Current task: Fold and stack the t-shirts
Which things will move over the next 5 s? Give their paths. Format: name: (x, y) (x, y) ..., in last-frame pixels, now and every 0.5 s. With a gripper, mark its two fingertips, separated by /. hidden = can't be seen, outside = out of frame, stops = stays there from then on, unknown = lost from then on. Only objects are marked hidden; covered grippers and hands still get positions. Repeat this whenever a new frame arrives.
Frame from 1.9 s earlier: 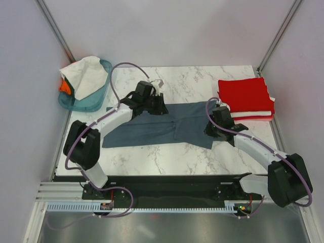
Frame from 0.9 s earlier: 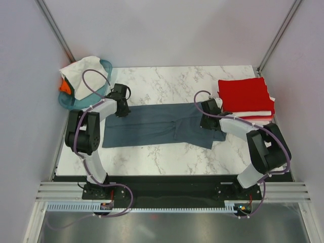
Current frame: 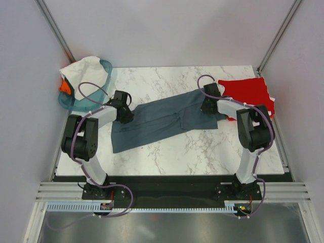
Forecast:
blue-gray t-shirt: (166, 119) (165, 123) (170, 121) (172, 123) (172, 125) (172, 126) (172, 126) (172, 126) (170, 123) (171, 117) (171, 114)
robot's left gripper: (132, 120)/(132, 120) (135, 137)/(135, 137) (137, 149)/(137, 149) (151, 159)/(151, 159) (160, 162)/(160, 162) (148, 124)/(152, 122) (149, 107)/(152, 106) (156, 95)/(156, 95) (157, 98)/(157, 98) (156, 90)/(156, 90) (151, 90)/(154, 89)
robot's right gripper: (204, 111)/(204, 111) (201, 98)/(201, 98) (196, 90)/(196, 90) (185, 87)/(185, 87) (176, 87)/(176, 87) (172, 79)/(177, 80) (187, 91)/(187, 91) (187, 97)/(187, 97) (185, 99)/(185, 99) (184, 90)/(184, 90) (185, 90)/(188, 91)

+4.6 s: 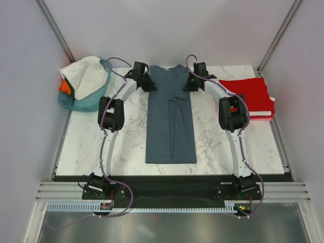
blue-gray t-shirt: (171, 114) (171, 114) (171, 114) (171, 114) (171, 114) (171, 111) (171, 102) (171, 98) (171, 96) stops
robot's left gripper: (156, 89)/(156, 89) (147, 93)/(150, 92) (138, 149)/(144, 146) (142, 159)/(149, 157) (146, 161)/(148, 161) (149, 156)/(149, 156) (149, 119)/(149, 119) (149, 102)/(149, 102) (149, 98)/(149, 98) (150, 93)/(150, 93) (143, 104)/(153, 96)
robot's right gripper: (184, 89)/(184, 90) (186, 93)/(189, 94) (193, 145)/(197, 145) (195, 160)/(199, 160) (193, 161)/(195, 161) (193, 154)/(193, 154) (192, 120)/(192, 120) (191, 106)/(191, 106) (191, 100)/(191, 100) (191, 95)/(191, 95) (190, 102)/(197, 105)

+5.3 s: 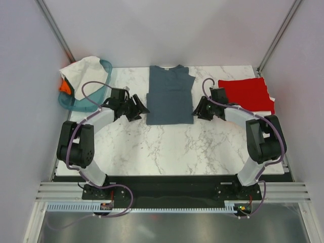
blue-gray t-shirt: (171, 95) (171, 95) (171, 95) (171, 96) (172, 97) (175, 109) (175, 112) (175, 111) (174, 107) stops
robot's left gripper: (141, 117)/(149, 112) (143, 124)/(149, 120) (146, 124)/(150, 121) (151, 124)/(151, 124) (148, 120)/(148, 120) (147, 126)/(147, 126) (149, 120)/(149, 120) (150, 103)/(150, 103) (152, 90)/(152, 90) (148, 96)/(156, 89) (150, 100)/(157, 95)
robot's right gripper: (193, 114)/(198, 117) (190, 121)/(193, 122) (191, 122)/(191, 122) (192, 122)/(192, 122) (194, 120)/(194, 120) (200, 121)/(200, 121) (201, 116)/(201, 116) (200, 104)/(200, 104) (196, 94)/(196, 94) (194, 92)/(200, 95) (193, 97)/(198, 100)

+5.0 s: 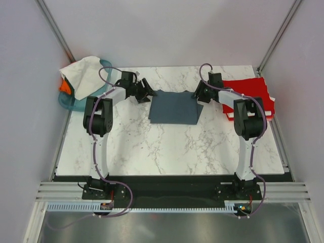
blue-gray t-shirt: (174, 107) (175, 107) (175, 107) (175, 107) (175, 107) (174, 107) (175, 106) (188, 95) (222, 87) (253, 96) (253, 96)
robot's left gripper: (151, 100)/(157, 95) (154, 101)/(159, 97) (151, 100)/(159, 95) (148, 100)/(157, 95) (150, 100)/(157, 96) (156, 97)/(158, 96) (154, 96)/(154, 96) (159, 83)/(159, 83) (200, 79)/(200, 79) (236, 88)/(236, 88) (238, 84)/(238, 84)
robot's right gripper: (192, 97)/(198, 100) (190, 95)/(194, 97) (189, 94)/(194, 97) (188, 93)/(194, 97) (189, 94)/(195, 97) (189, 95)/(189, 95) (190, 93)/(190, 93) (198, 82)/(198, 82) (247, 69)/(247, 69) (282, 79)/(282, 79) (279, 81)/(279, 81)

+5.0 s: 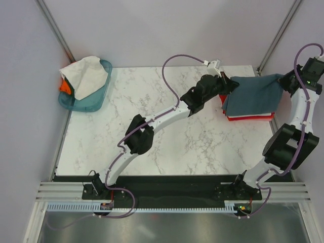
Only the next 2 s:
robot's left gripper: (238, 84)/(238, 84) (224, 80)/(232, 78) (202, 69)/(216, 68) (171, 71)/(186, 69) (136, 108)/(151, 106)
robot's right gripper: (279, 81)/(279, 81) (267, 71)/(273, 79) (266, 63)/(275, 72) (242, 65)/(251, 71) (201, 101)/(214, 101)

